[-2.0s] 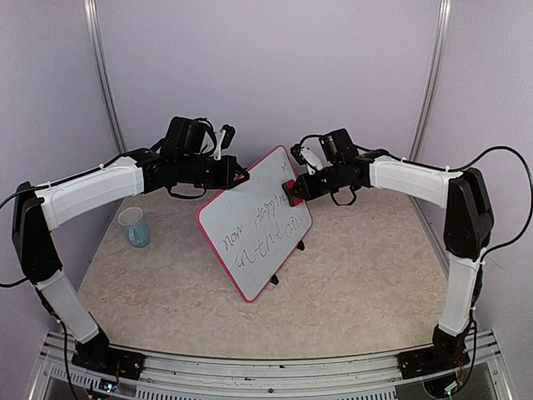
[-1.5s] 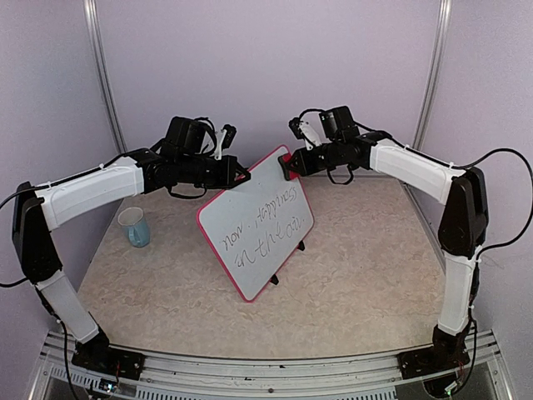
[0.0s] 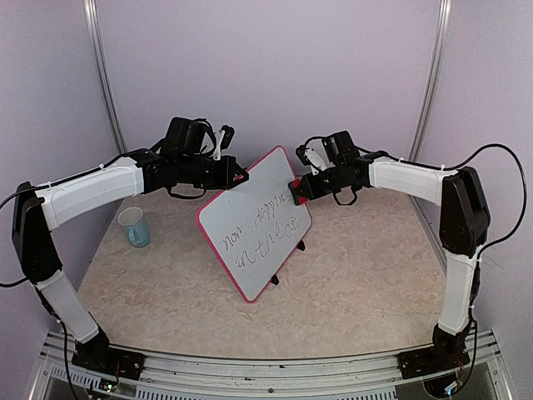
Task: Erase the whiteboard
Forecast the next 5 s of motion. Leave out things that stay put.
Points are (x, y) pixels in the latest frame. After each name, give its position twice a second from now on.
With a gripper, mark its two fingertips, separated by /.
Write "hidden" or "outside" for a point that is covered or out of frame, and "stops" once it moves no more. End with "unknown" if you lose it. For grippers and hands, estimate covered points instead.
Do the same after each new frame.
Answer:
red and black eraser: (297, 192) (290, 182) (273, 183) (244, 201) (222, 217) (216, 228) (260, 197) (245, 230) (230, 235) (229, 237) (232, 248)
robot's left gripper: (247, 178)/(248, 178) (248, 178)/(250, 178) (246, 179)/(247, 178) (245, 179)/(247, 179) (246, 178)/(248, 178) (248, 179)/(252, 179) (222, 168)/(239, 165) (204, 193)/(224, 192) (205, 206)/(220, 206) (214, 206)/(216, 206) (216, 206)/(217, 206)
robot's right gripper: (297, 192)/(300, 191) (292, 169)/(295, 169) (275, 182)/(277, 181) (247, 200)/(250, 198) (216, 222)/(218, 219) (217, 228)/(219, 224) (264, 196)/(267, 193) (249, 229)/(251, 225) (231, 236)/(234, 233) (229, 239)/(232, 236) (231, 247)/(234, 244)

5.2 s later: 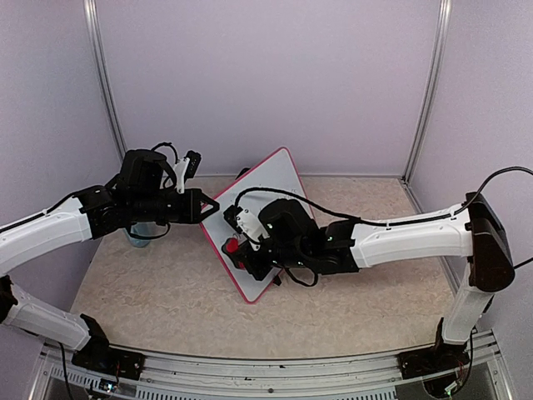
red and black eraser: (234, 253) (236, 258) (230, 249) (231, 251) (237, 256) (233, 239) (246, 253) (238, 235) (251, 250) (241, 227) (251, 238)
robot's right gripper: (235, 255)/(238, 252) (237, 260)/(240, 257) (231, 250)/(234, 247) (233, 252)/(236, 249) (239, 257)/(242, 254) (233, 237)/(236, 234) (250, 256)/(252, 253) (238, 232)/(241, 229) (255, 252)/(258, 250) (241, 225)/(244, 223) (255, 243)/(258, 241)

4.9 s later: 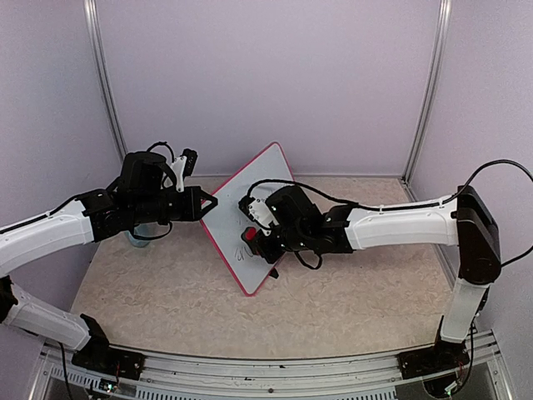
red and black eraser: (252, 241) (242, 218) (247, 222) (250, 220) (253, 214) (255, 220) (246, 198) (261, 223) (255, 205) (266, 225) (268, 226)
robot's right gripper: (254, 241)/(256, 238) (241, 214)/(244, 212) (246, 222)/(249, 219) (252, 225)/(254, 223) (254, 213)/(256, 211) (260, 234)/(263, 232) (243, 189)/(246, 187) (264, 230)/(266, 228) (254, 203)/(257, 201) (267, 228)/(269, 226) (259, 205)/(261, 203)

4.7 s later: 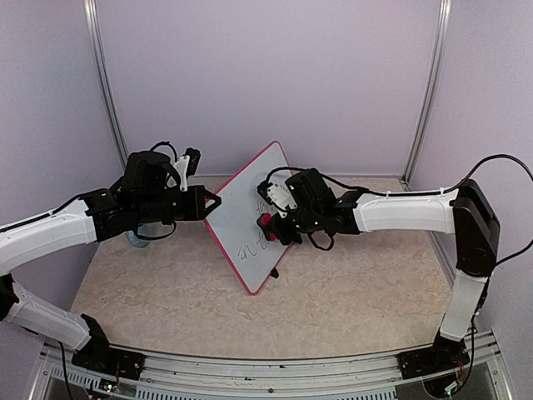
red and black eraser: (267, 227) (268, 226) (268, 226) (261, 209) (269, 230) (254, 192) (264, 213) (261, 201) (264, 205) (259, 192) (271, 212)
robot's right gripper: (267, 227)/(270, 226) (257, 202)/(259, 200) (269, 227)/(271, 225) (261, 210)/(264, 208) (269, 231)/(271, 229) (254, 191)/(256, 190) (267, 224)/(269, 223) (256, 192)/(258, 190) (268, 216)/(270, 215) (258, 190)/(260, 189) (272, 214)/(274, 213)

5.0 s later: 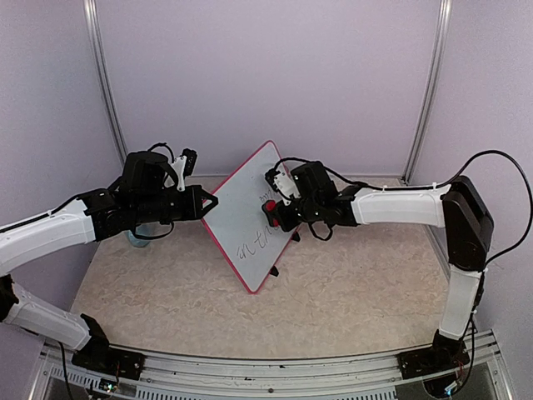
red and black eraser: (272, 213) (270, 210) (269, 206) (270, 202) (271, 201) (272, 202) (270, 197) (276, 207) (296, 209) (313, 242) (314, 263)
robot's right gripper: (272, 214)/(274, 213) (262, 186)/(264, 185) (272, 212)/(274, 211) (265, 191)/(267, 190) (276, 209)/(277, 208) (269, 194)/(271, 193) (274, 205)/(274, 204) (276, 208)/(276, 208) (298, 213)/(298, 213) (322, 246)/(322, 246) (310, 267)/(315, 263)

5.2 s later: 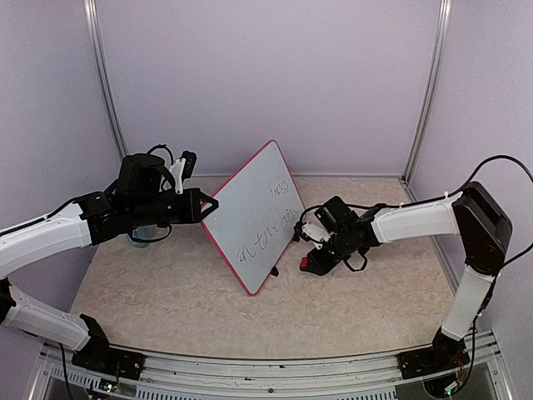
red and black eraser: (313, 266) (318, 264) (319, 264) (319, 264) (318, 264) (317, 263) (317, 263) (314, 253) (301, 205) (284, 186) (279, 198)
robot's right gripper: (308, 268)/(314, 263) (305, 258)/(314, 248) (313, 270)/(326, 248) (313, 271)/(323, 251) (315, 272)/(323, 255) (314, 265)/(318, 257) (315, 268)/(318, 260) (313, 261)/(314, 258) (300, 205)/(303, 202) (278, 174)/(282, 172) (278, 209)/(282, 206)

